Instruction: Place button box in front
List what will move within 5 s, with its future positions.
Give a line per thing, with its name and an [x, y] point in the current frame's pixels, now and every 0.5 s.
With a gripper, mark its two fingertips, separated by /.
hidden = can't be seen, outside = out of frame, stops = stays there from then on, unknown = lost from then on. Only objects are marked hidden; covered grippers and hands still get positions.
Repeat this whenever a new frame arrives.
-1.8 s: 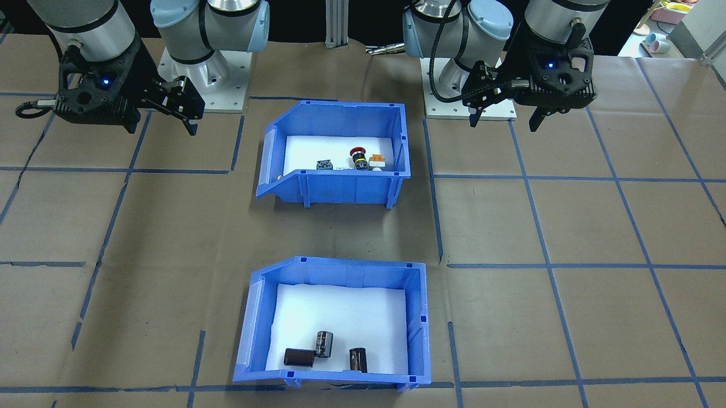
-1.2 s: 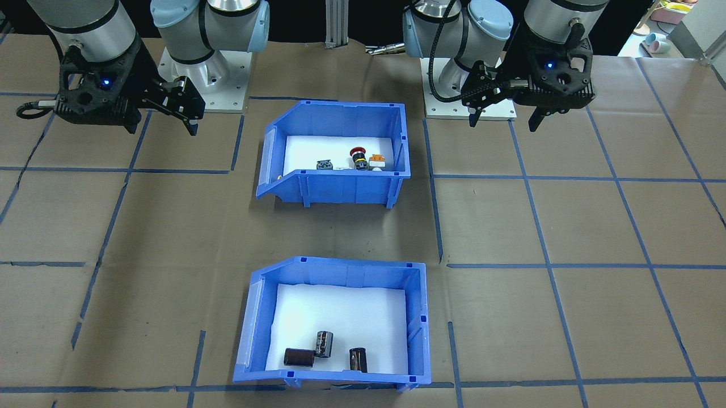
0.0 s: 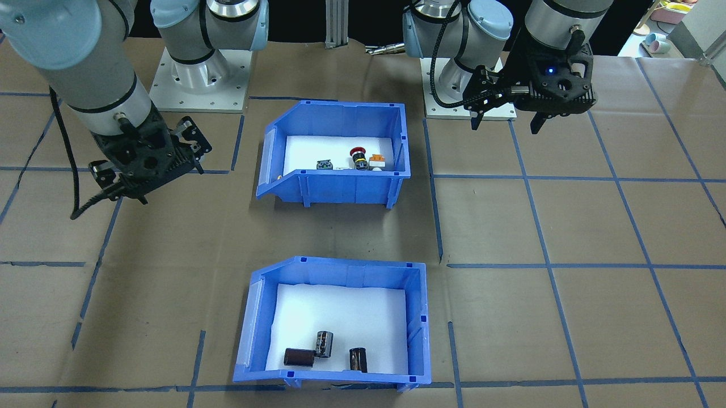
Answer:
blue bin with push buttons: [336, 155] [336, 155] [336, 155] [336, 155] [336, 155] [336, 155] [336, 155] [336, 155] [336, 155] [339, 160] [350, 179]
blue bin with black capacitors: [336, 323] [336, 323] [336, 323] [336, 323] [336, 323] [336, 323] [337, 329] [323, 336] [229, 355] [144, 356] [89, 300]
left gripper: [141, 203]/[146, 201] [192, 240]/[200, 240] [245, 274]/[254, 276] [310, 281]/[314, 285] [364, 289]/[364, 295] [362, 299]/[362, 306] [359, 297]/[359, 303] [341, 300]/[340, 305] [237, 325]/[236, 331] [139, 328]/[138, 334] [61, 262]/[60, 267]
right gripper: [472, 125]/[475, 129] [473, 126]/[476, 131] [472, 127]/[475, 131] [457, 113]/[462, 117] [440, 100]/[446, 104] [413, 95]/[419, 99] [390, 110]/[392, 115] [369, 122]/[369, 128] [363, 123]/[363, 129] [361, 127]/[361, 133] [373, 141]/[373, 147]

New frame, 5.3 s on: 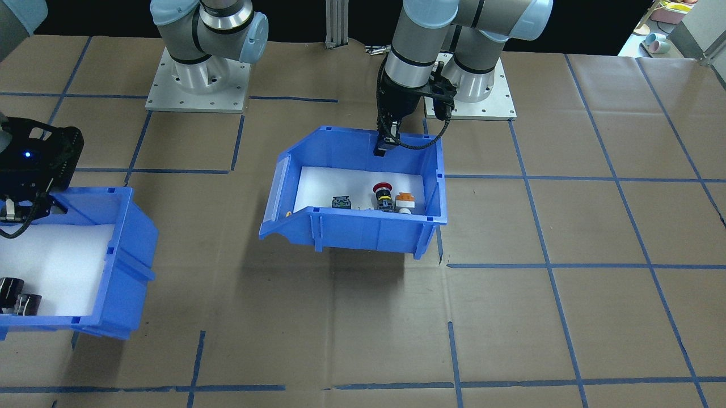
blue bin with push buttons: [357, 192] [343, 266] [330, 333] [329, 330] [331, 325] stops
blue bin with black capacitors: [52, 263] [68, 241] [84, 221] [95, 223] [99, 223] [106, 220] [121, 207] [142, 185] [202, 174] [256, 175] [300, 186]
left gripper: [9, 218]/[8, 223] [37, 194]/[36, 200] [64, 173]/[62, 178] [78, 177]/[77, 182] [84, 178]/[83, 184] [92, 176]/[90, 182] [110, 162]/[110, 168] [137, 140]/[137, 145] [210, 133]/[210, 138] [271, 136]/[271, 141] [314, 147]/[314, 152]
right gripper: [381, 151]/[380, 156] [373, 222]/[372, 228] [365, 288]/[365, 294] [361, 290]/[361, 295] [363, 289]/[363, 294] [382, 259]/[384, 265] [405, 208]/[409, 214] [423, 151]/[430, 158] [445, 107]/[450, 112] [459, 92]/[463, 96] [467, 103]/[471, 107]

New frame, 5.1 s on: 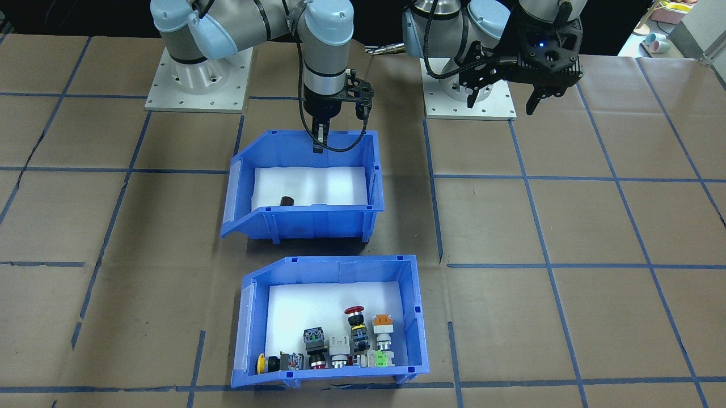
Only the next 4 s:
left gripper: [319, 148]/[319, 153] [316, 150]/[316, 155] [312, 152]/[313, 156] [291, 150]/[294, 155] [269, 148]/[273, 153] [240, 146]/[245, 148] [212, 144]/[217, 142] [188, 142]/[194, 138] [187, 145]/[192, 140]

